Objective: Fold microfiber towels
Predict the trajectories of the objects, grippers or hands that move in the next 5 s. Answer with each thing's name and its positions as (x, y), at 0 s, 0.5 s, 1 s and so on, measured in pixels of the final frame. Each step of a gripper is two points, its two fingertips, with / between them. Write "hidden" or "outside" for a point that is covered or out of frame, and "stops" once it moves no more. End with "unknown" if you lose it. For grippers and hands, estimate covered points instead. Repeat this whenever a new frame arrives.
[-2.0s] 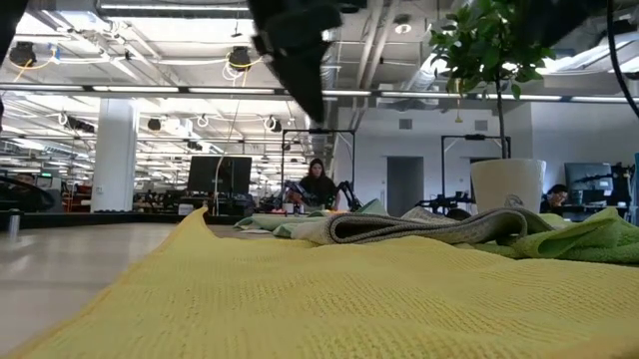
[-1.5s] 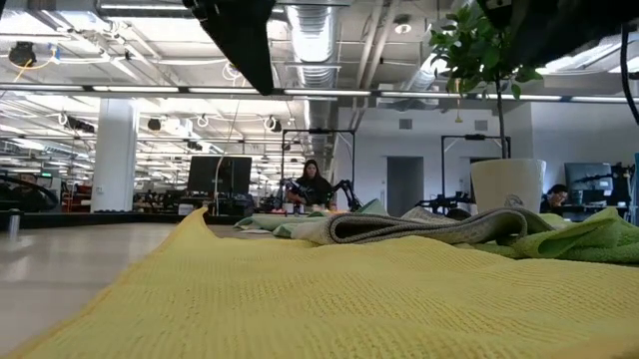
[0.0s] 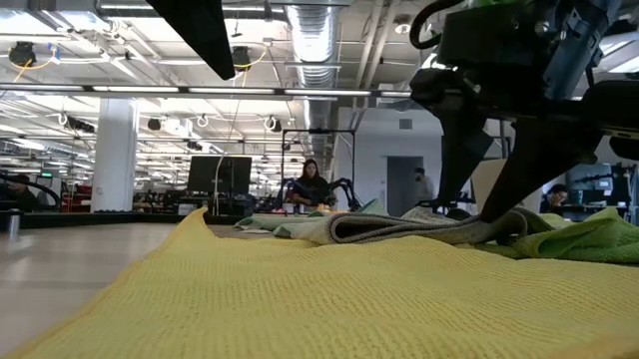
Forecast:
gray microfiber towel: (423, 227) (423, 228) (423, 228) (423, 228) (422, 219) (420, 210) (418, 197) (457, 169) (518, 165) (574, 184) (614, 198)
lime green microfiber towel: (559, 239) (559, 239) (559, 239) (559, 239) (557, 235) (555, 230) (548, 233) (544, 236) (541, 237) (537, 237) (534, 237)
robot's right gripper: (484, 219)/(441, 199) (475, 222)/(436, 204) (485, 227)/(445, 212) (490, 243)/(453, 228) (463, 235)/(458, 232) (451, 203)/(449, 202) (437, 166)/(435, 166) (486, 112)/(484, 112) (610, 6)/(607, 7) outside outside

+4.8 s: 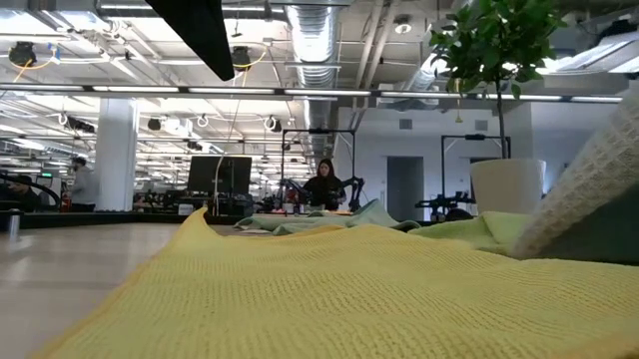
gray microfiber towel: (607, 194) (619, 189) (623, 179) (626, 173) (632, 157) hidden hidden hidden hidden hidden hidden
lime green microfiber towel: (534, 237) (534, 237) (534, 237) (534, 237) (534, 237) (534, 237) (534, 237) (534, 237) (534, 237) (528, 237) (519, 237)

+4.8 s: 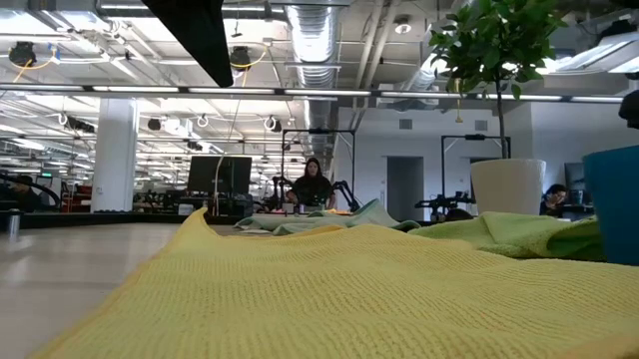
yellow microfiber towel: (337, 288) (337, 288) (337, 288) (337, 288) (303, 273) (260, 254) (217, 234) (215, 228) (214, 221) (210, 217) (214, 214)
robot's left gripper: (223, 81)/(225, 86) (238, 108)/(246, 113) (216, 190)/(227, 197) (198, 221)/(208, 229) (199, 232)/(206, 240) (177, 222)/(177, 222) (203, 110)/(203, 110) (213, 78)/(213, 78) (213, 78)/(213, 78) (217, 74)/(217, 74) (214, 73)/(214, 73)
robot's right gripper: outside outside outside outside outside/(634, 123) (549, 109)/(501, 114) (400, 119)/(387, 126) (350, 202)/(340, 197) (346, 231)/(342, 226) (365, 257)/(355, 255) (372, 247)/(369, 247)

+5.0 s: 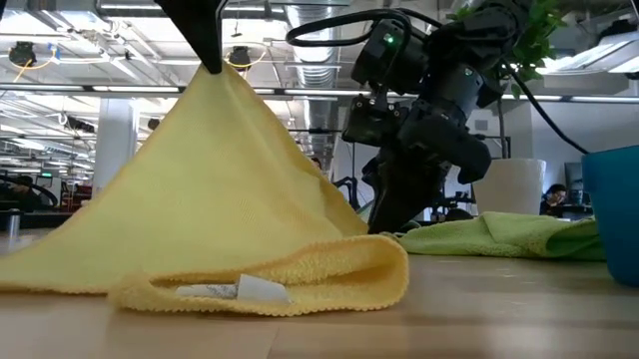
yellow microfiber towel: (214, 214) (236, 212) (292, 185) (349, 158) (329, 140) (321, 116) (315, 129) (309, 143) (306, 162) (300, 188) (302, 214)
robot's left gripper: (214, 73)/(214, 73) (204, 75)/(204, 75) (204, 73)/(204, 73) (234, 63)/(234, 63) (199, 58)/(199, 58) (204, 34)/(204, 34) (189, 42)/(189, 42) (138, 67)/(138, 67) (72, 89)/(72, 89) (127, 133)/(127, 133) (155, 188)/(155, 188)
robot's right gripper: (372, 247)/(369, 247) (372, 192)/(371, 192) (384, 110)/(383, 111) (417, 76)/(417, 76) (429, 47)/(429, 48) (395, 20)/(395, 20) (410, 39)/(410, 39) (452, 67)/(451, 67) (500, 106)/(499, 107) (448, 155)/(448, 155) (425, 187)/(425, 186)

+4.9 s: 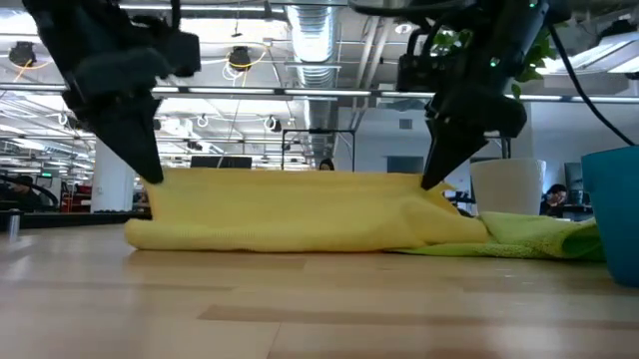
yellow microfiber towel: (302, 213) (305, 216) (305, 231) (305, 231) (305, 231) (300, 231) (316, 227) (342, 219) (364, 214) (376, 214) (385, 217)
robot's left gripper: (151, 183)/(151, 183) (171, 188)/(171, 188) (175, 184)/(180, 190) (174, 168)/(170, 173) (172, 223)/(163, 240) (158, 239)/(155, 247) (217, 192)/(217, 192) (330, 169)/(330, 170) (370, 154)/(370, 154) (391, 169)/(391, 169) (402, 167)/(403, 171)
robot's right gripper: (427, 187)/(426, 187) (420, 189)/(420, 187) (412, 189)/(413, 184) (396, 177)/(390, 172) (397, 165)/(386, 161) (399, 166)/(391, 164) (414, 174)/(408, 173) (453, 131)/(443, 134) (484, 108)/(471, 113) stops

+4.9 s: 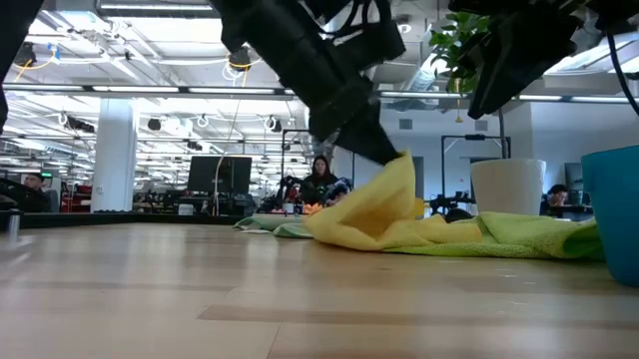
yellow microfiber towel: (385, 214) (385, 226) (387, 226) (387, 226) (387, 226) (387, 228) (386, 228) (385, 221) (397, 206) (457, 177) (597, 165)
robot's left gripper: (401, 164)/(401, 167) (392, 190)/(395, 201) (356, 177)/(354, 185) (295, 147)/(293, 155) (246, 118)/(244, 125) (242, 114)/(240, 121) (242, 114)/(239, 121) (242, 114)/(239, 121) (240, 114)/(237, 122) (233, 115)/(230, 123) (234, 115)/(231, 123)
robot's right gripper: (485, 111)/(472, 116) (485, 110)/(472, 115) (479, 114)/(463, 117) (477, 179)/(457, 175) (446, 198)/(410, 182) (450, 252)/(412, 225) (443, 244)/(419, 227) (426, 223)/(425, 222) (416, 175)/(414, 174) (492, 133)/(490, 132) outside

